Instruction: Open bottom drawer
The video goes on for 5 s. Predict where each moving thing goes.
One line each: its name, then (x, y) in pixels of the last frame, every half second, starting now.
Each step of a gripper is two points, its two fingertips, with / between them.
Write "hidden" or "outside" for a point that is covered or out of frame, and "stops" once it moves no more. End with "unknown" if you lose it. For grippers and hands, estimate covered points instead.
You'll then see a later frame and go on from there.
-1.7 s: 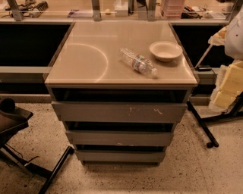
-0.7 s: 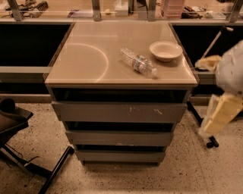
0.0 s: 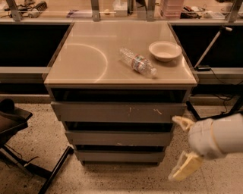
robot gripper: (173, 119)/(170, 178) (164, 155)/(162, 190) (162, 165)/(157, 192) (164, 162)/(156, 192) (166, 159)/(154, 192) (175, 155)/(154, 189) (179, 153)/(156, 185) (177, 151)/(155, 182) (168, 148)/(147, 176) (163, 144)/(140, 168) (160, 146)/(137, 169)

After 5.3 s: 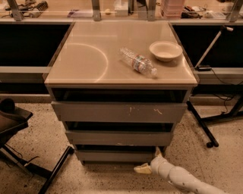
robot gripper: (157, 147)/(134, 169) (150, 148)/(128, 168) (150, 148)/(128, 169) (145, 149)/(124, 172) (142, 147)/(121, 170) (148, 146)/(127, 163) (153, 145)/(133, 160) (150, 146)/(131, 161) (149, 147)/(133, 158) (147, 147)/(133, 158) (145, 148)/(133, 159)

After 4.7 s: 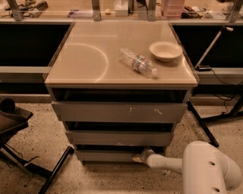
gray drawer: (120, 148) (120, 149) (120, 149) (120, 150) (120, 151) (119, 152) (120, 153) (120, 154) (120, 155) (120, 156) (120, 157)
robot gripper: (147, 147)/(133, 158) (144, 148)/(133, 159) (142, 149)/(133, 160) (142, 149)/(133, 161) (140, 151)/(132, 163) (140, 153)/(132, 164) (141, 154)/(132, 166) (141, 156)/(132, 168) (141, 157)/(133, 169) (140, 160)/(132, 171) (140, 161)/(132, 173)

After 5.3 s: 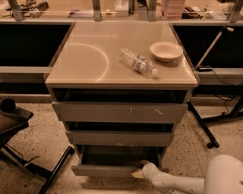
gray drawer: (120, 158) (120, 160) (120, 163) (120, 164) (120, 166) (120, 167) (120, 169) (120, 170) stops
robot gripper: (140, 162)/(132, 174) (141, 165)/(132, 177) (142, 169)/(133, 181) (142, 170)/(133, 183) (141, 174)/(133, 186) (141, 177)/(134, 189) (141, 180)/(134, 192) (142, 182)/(135, 192) stops

